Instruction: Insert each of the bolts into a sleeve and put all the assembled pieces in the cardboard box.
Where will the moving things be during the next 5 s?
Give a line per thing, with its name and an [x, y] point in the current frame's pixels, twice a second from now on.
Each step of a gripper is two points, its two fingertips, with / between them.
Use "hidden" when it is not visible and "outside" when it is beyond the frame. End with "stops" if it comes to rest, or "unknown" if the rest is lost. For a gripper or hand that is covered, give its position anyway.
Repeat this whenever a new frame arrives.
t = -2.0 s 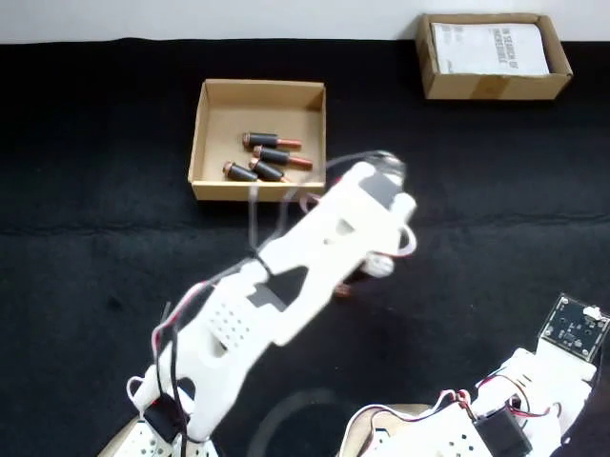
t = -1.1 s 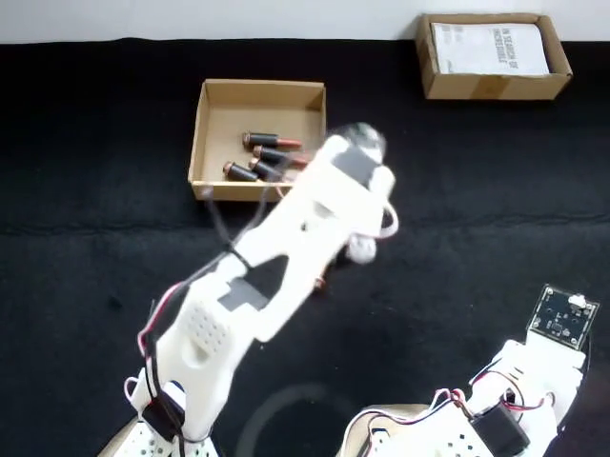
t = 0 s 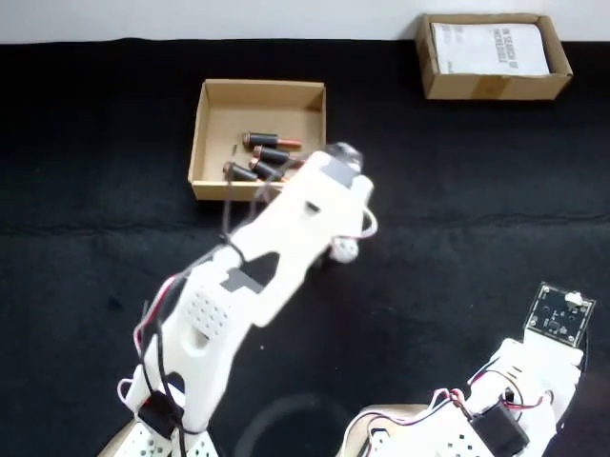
copper bolt: hidden hidden [284, 208] [284, 208] [285, 205] [287, 201] [290, 196] [278, 197] [270, 201] stops
left gripper: [301, 254]/[320, 262] [286, 225]/[306, 229] [273, 203]/[291, 205] [265, 216]/[274, 218] [262, 217]/[274, 213] [264, 212]/[277, 208] [267, 205]/[279, 203] [260, 207]/[273, 207] [250, 208]/[263, 207] [245, 207]/[258, 205] [241, 207]/[255, 205]
right gripper: [502, 360]/[519, 368] [496, 356]/[514, 363] [492, 353]/[510, 359] [490, 352]/[508, 358] [486, 352]/[504, 357] [484, 353]/[502, 357] [482, 353]/[500, 357] stops

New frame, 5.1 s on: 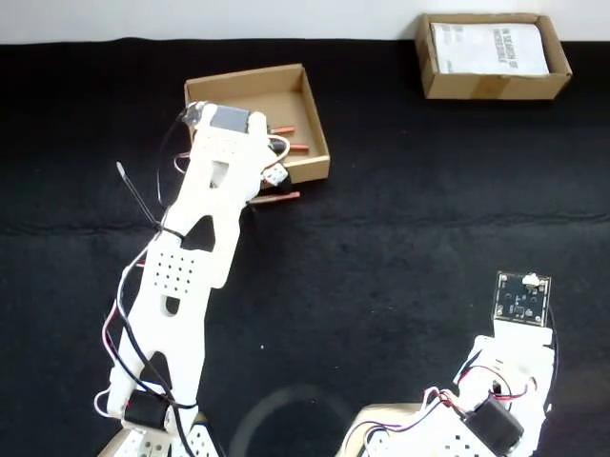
copper bolt: [268, 199] [248, 212] [248, 213] [247, 214] [237, 208] [217, 190] [197, 171] [214, 180] [265, 167] [315, 188] [329, 196]
black sleeve: hidden hidden hidden hidden hidden hidden [396, 268] [383, 257] [377, 239] [358, 241] [345, 245]
left gripper: [240, 207]/[254, 205] [233, 212]/[248, 204] [225, 213]/[240, 202] [218, 211]/[234, 199] [214, 200]/[229, 192] [200, 178]/[216, 174] [186, 155]/[204, 155] [204, 171]/[223, 174] [257, 161]/[274, 168] [310, 176]/[327, 185] [325, 183]/[342, 192]
right gripper: [478, 352]/[496, 355] [478, 352]/[496, 355] [478, 352]/[496, 355] [477, 352]/[495, 355] [460, 335]/[480, 337] [420, 295]/[444, 295] [379, 255]/[408, 253] [366, 246]/[392, 242] [362, 228]/[388, 225] [345, 234]/[369, 229] [333, 241]/[356, 234]

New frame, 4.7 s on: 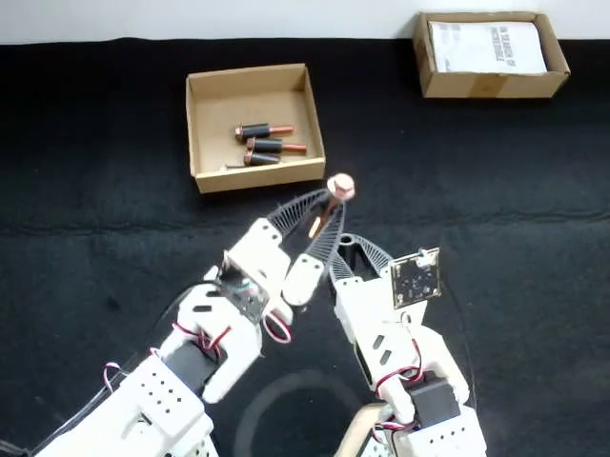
copper bolt: [330, 206] [328, 189] [326, 172] [327, 160] [340, 165] [346, 172] [342, 191] [338, 224] [346, 208] [362, 160] hidden
black sleeve: [347, 248] [344, 243] [341, 238] [338, 234] hidden hidden hidden [336, 238] [346, 209] [362, 162] hidden
left gripper: [327, 191]/[344, 202] [324, 177]/[341, 186] [321, 163]/[338, 171] [321, 152]/[338, 159] [333, 158]/[350, 164] [340, 165]/[356, 172] [336, 180]/[358, 191] [329, 204]/[368, 222] [293, 219]/[326, 233] [239, 228]/[251, 231] [154, 197]/[163, 200]
right gripper: [335, 244]/[357, 237] [331, 239]/[354, 231] [328, 234]/[351, 226] [326, 230]/[349, 221] [326, 230]/[349, 222] [326, 230]/[349, 223] [326, 231]/[349, 224] [325, 233]/[350, 225] [333, 202]/[360, 195] [345, 149]/[376, 145] [278, 139]/[297, 127]

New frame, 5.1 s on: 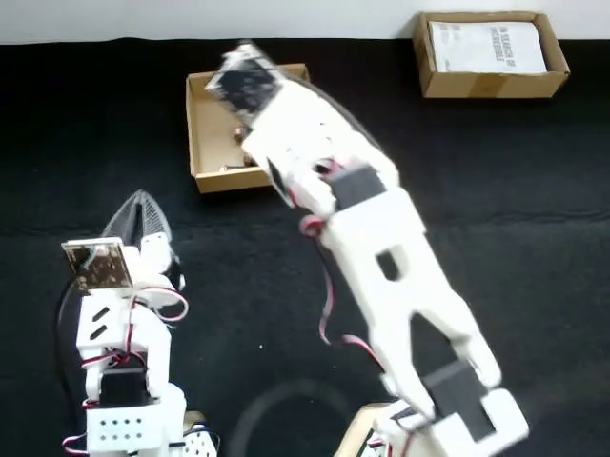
left gripper: [137, 191]/[146, 193] [110, 204]/[118, 206] [121, 226]/[130, 228] [139, 248]/[149, 249] [153, 274]/[164, 275] [159, 301]/[169, 302] [160, 313]/[171, 314] [160, 322]/[171, 323] stops
right gripper: [265, 137]/[281, 124] [259, 145]/[269, 129] [260, 139]/[270, 121] [279, 116]/[300, 98] [329, 77]/[353, 64] [408, 59]/[428, 55] [419, 201]/[432, 200] [397, 295]/[408, 292] [388, 331]/[399, 329] [401, 329]/[412, 328] [400, 280]/[411, 279]

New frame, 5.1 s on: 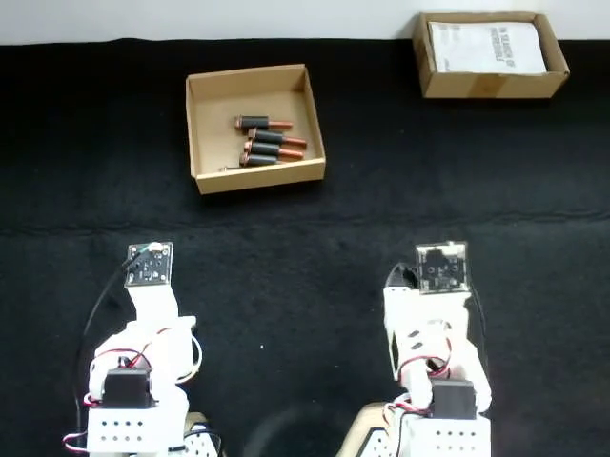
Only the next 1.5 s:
right gripper: [397, 265]/[408, 264] [403, 321]/[415, 320] stops

